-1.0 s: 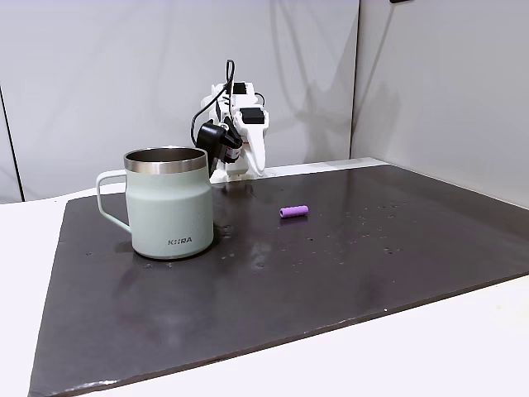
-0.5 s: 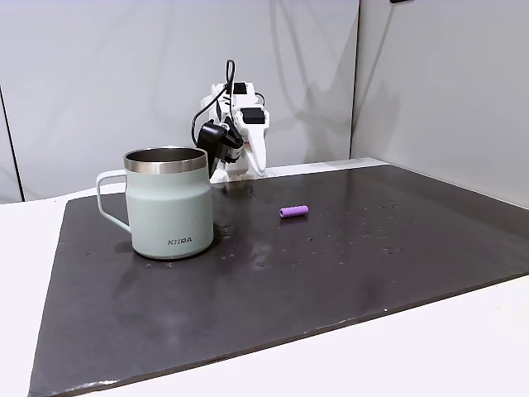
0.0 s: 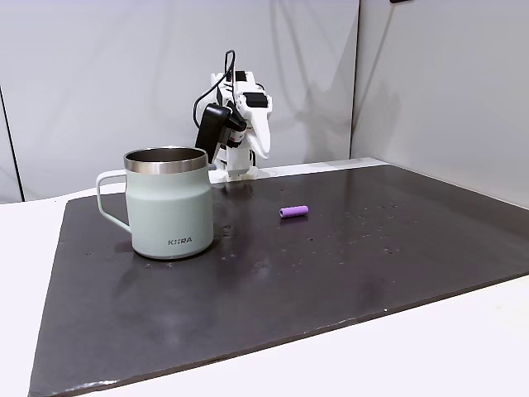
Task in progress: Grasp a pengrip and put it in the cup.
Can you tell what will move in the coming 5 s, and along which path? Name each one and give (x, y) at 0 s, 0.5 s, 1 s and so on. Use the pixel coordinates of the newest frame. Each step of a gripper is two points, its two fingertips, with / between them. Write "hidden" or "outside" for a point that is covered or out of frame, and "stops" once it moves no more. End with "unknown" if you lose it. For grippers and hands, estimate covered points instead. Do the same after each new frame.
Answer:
purple pen grip: (293, 212) (293, 212) (293, 212) (293, 212) (293, 212) (294, 212) (296, 212) (296, 207) (294, 171) (274, 120) (236, 103)
white robot gripper: (267, 157)/(264, 157) (275, 147)/(272, 147) (290, 156)/(285, 157) (296, 182)/(284, 179) (296, 203)/(283, 196) (296, 218)/(284, 209) (298, 225)/(285, 214) (290, 214)/(286, 209) (287, 177)/(283, 172) (266, 124)/(263, 121) (225, 105)/(225, 104)

